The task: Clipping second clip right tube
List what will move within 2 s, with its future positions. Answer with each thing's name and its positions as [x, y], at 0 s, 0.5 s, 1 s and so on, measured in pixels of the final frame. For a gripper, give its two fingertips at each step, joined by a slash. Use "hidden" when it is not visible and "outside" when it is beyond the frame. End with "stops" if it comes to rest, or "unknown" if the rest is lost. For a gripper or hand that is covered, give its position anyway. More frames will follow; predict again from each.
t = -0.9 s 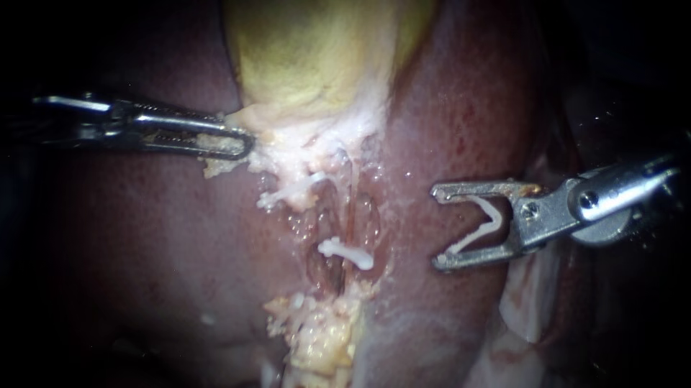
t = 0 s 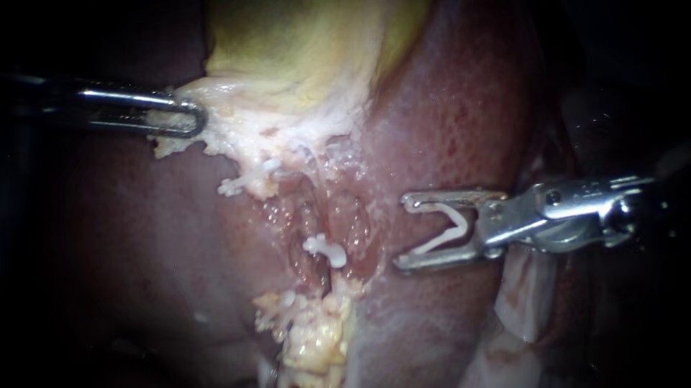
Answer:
open white surgical clip: [442, 227] [381, 234] [349, 232] [339, 242] [330, 253]
closed white surgical clip: [325, 250] [325, 250] [318, 240] [316, 249] [313, 258]
right gripper: [403, 200]/[396, 264] [349, 212]/[336, 267] [321, 212]/[308, 260] [306, 223]/[297, 271] [292, 234]/[287, 283]

